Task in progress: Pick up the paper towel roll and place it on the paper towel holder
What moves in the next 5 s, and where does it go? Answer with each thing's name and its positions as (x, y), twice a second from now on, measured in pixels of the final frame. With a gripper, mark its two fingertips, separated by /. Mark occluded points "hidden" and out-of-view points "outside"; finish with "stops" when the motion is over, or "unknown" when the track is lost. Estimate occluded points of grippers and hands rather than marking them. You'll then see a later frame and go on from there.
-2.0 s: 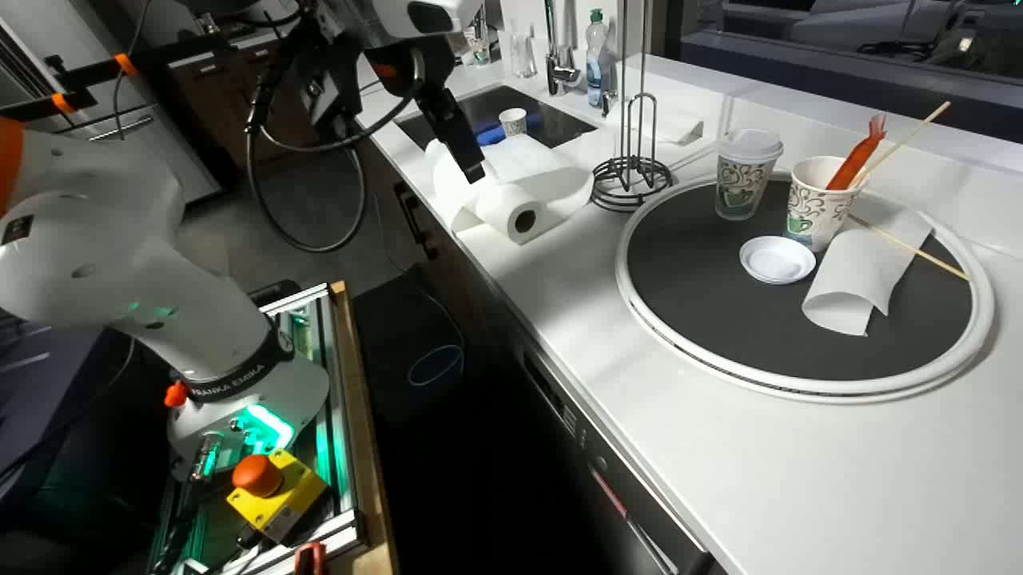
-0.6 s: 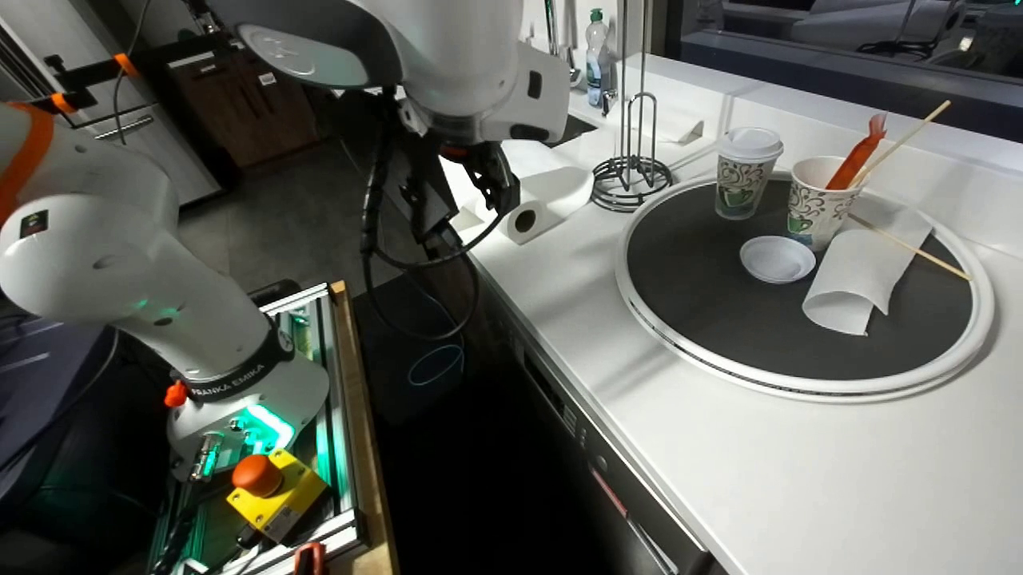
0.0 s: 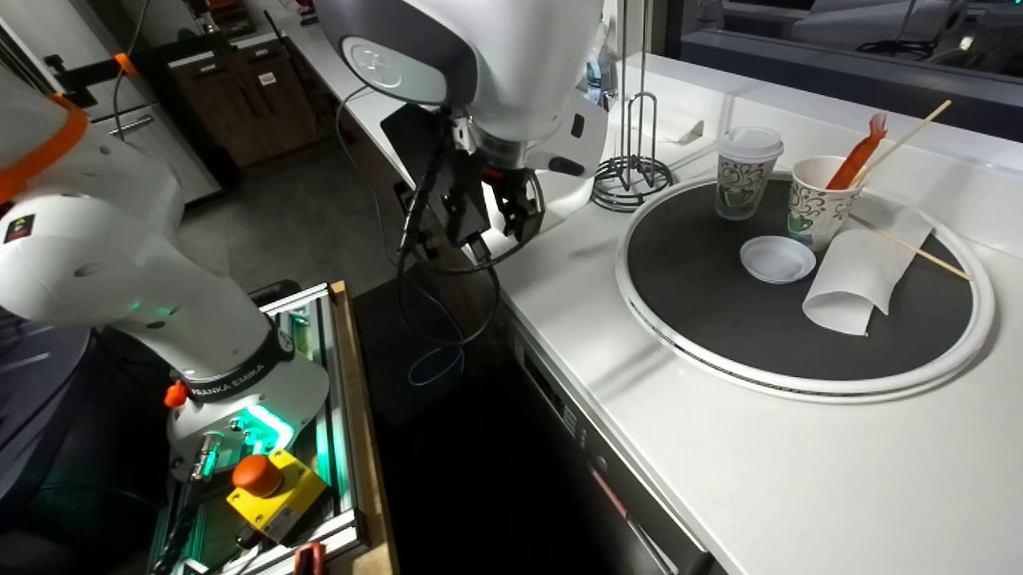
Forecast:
white paper towel roll: (504, 193) (504, 193) (504, 193) (504, 193) (504, 193) (504, 193) (504, 193) (504, 193) (506, 191) (503, 184) (508, 149)
gripper: (509, 232)/(476, 179) (514, 248)/(483, 199) (514, 250)/(483, 204) (515, 236)/(486, 191) (523, 227)/(494, 183) (519, 217)/(493, 175) (523, 221)/(500, 180) (521, 221)/(503, 182) (515, 210)/(508, 194) (507, 197)/(503, 190) (501, 154)/(496, 148)

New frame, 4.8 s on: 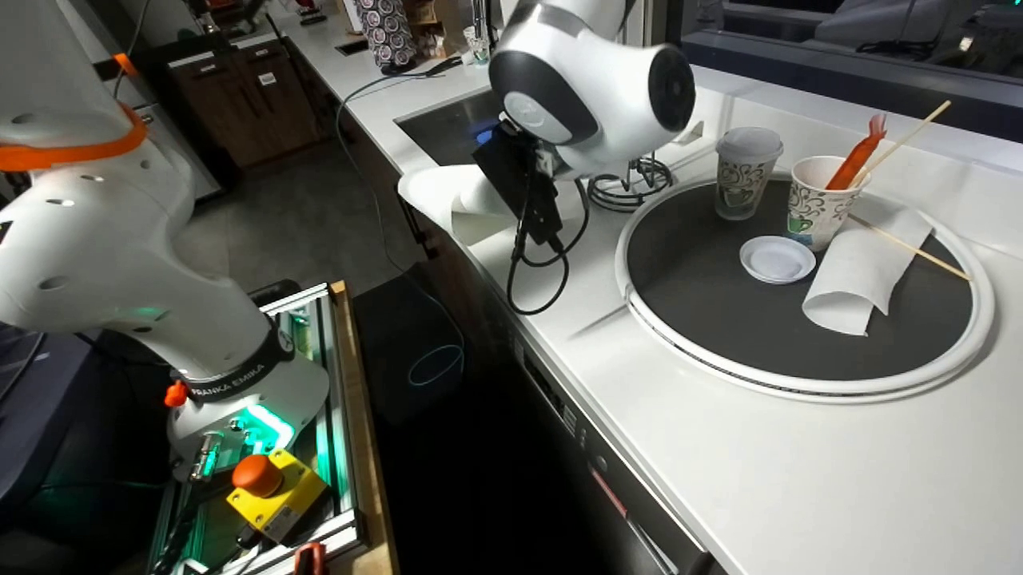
white paper towel roll: (502, 171) (516, 117) (511, 78) (519, 64) (515, 43) (545, 32) (576, 20) (607, 10) (625, 25) (625, 37) (646, 42)
gripper: (500, 182)/(495, 175) (496, 93)/(488, 88) (486, 17)/(477, 14) outside outside outside outside outside outside outside outside

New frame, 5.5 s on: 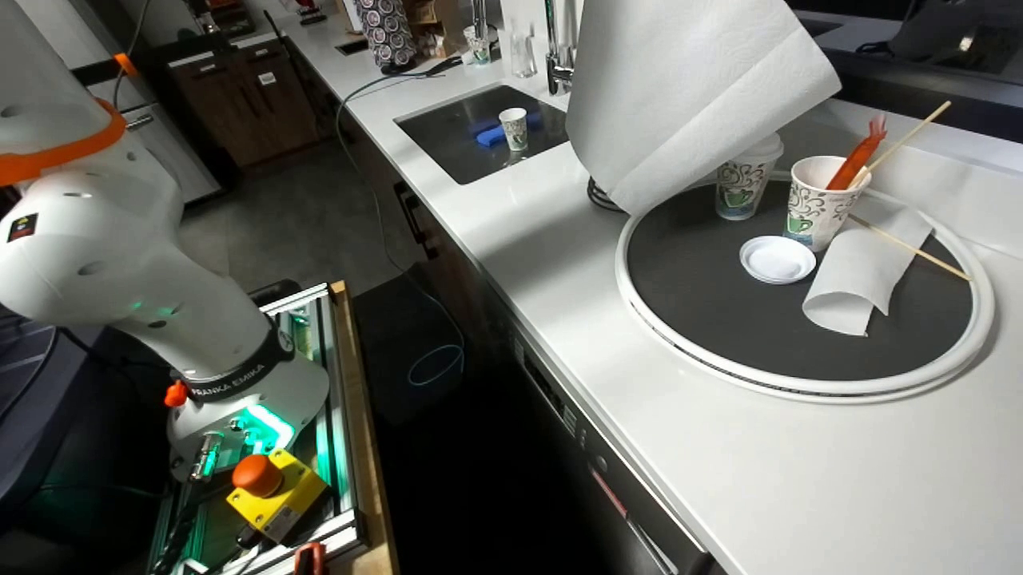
white paper towel roll: (668, 56) (659, 57) (646, 60) stops

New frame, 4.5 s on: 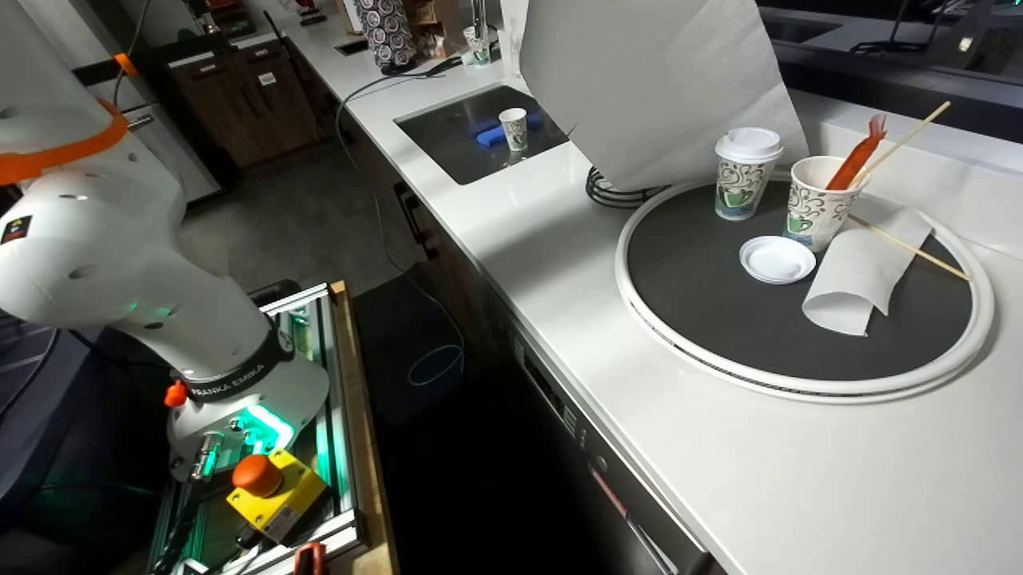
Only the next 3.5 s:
white paper towel roll: (647, 56) (646, 60) (649, 66) (651, 72) (649, 80) (641, 94) (634, 108) (630, 115)

